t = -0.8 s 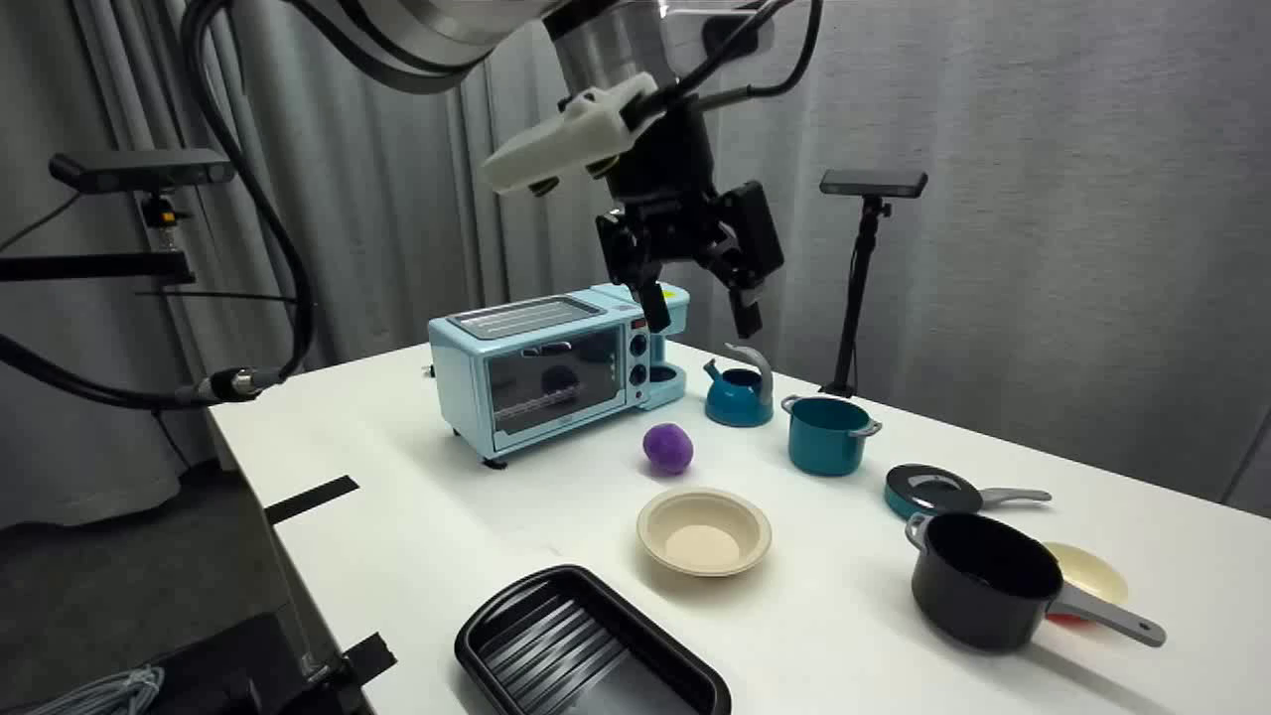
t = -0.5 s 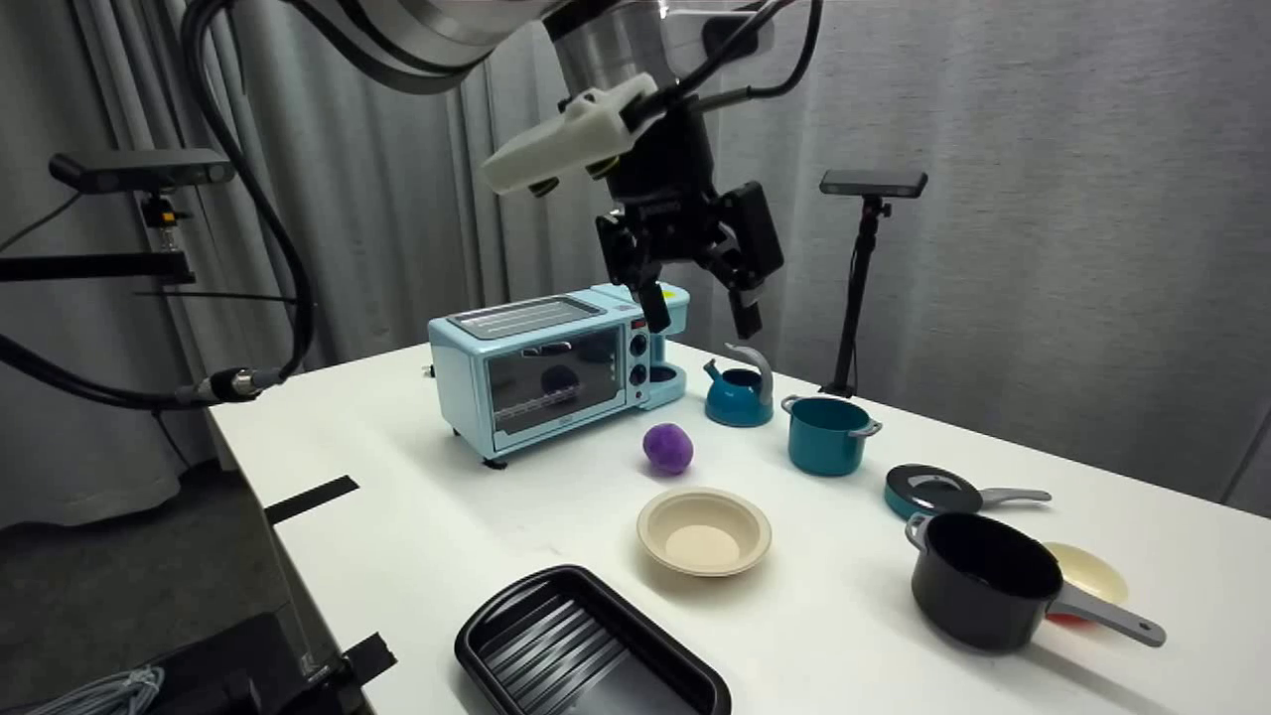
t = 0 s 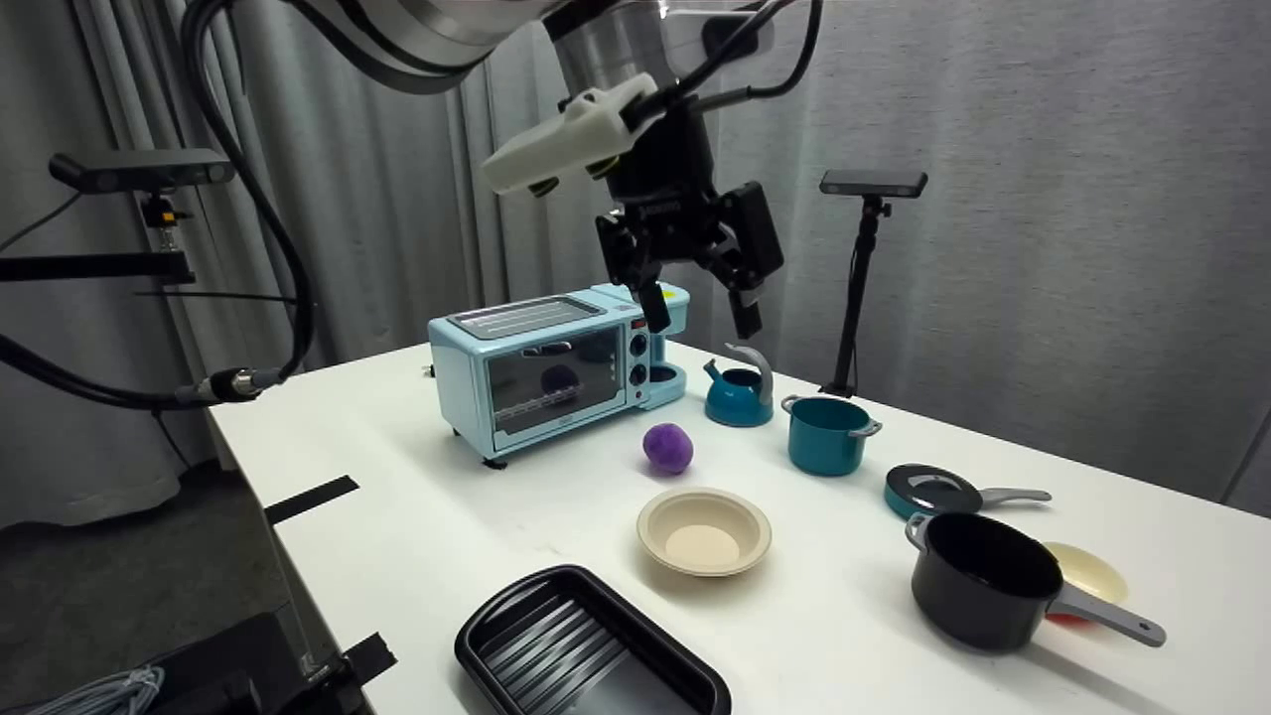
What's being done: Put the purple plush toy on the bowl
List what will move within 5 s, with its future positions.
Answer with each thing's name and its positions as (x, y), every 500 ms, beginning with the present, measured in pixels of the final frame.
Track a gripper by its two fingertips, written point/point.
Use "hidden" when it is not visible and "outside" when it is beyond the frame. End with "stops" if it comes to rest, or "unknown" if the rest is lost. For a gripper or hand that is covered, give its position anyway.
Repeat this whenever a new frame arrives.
purple plush toy: (667, 449) (667, 449) (667, 449) (667, 449) (654, 440) (655, 421) (674, 418) (699, 426) (687, 483) (693, 526) (693, 526)
black robot gripper: (657, 328)/(749, 332) (647, 340)/(723, 347) (637, 357)/(700, 366) (634, 398)/(689, 415) (633, 428)/(671, 442) (642, 414)/(669, 425) (661, 409)/(689, 418) (685, 415)/(716, 423) (675, 471)/(707, 481) (678, 513)/(714, 523) (663, 518)/(731, 540)

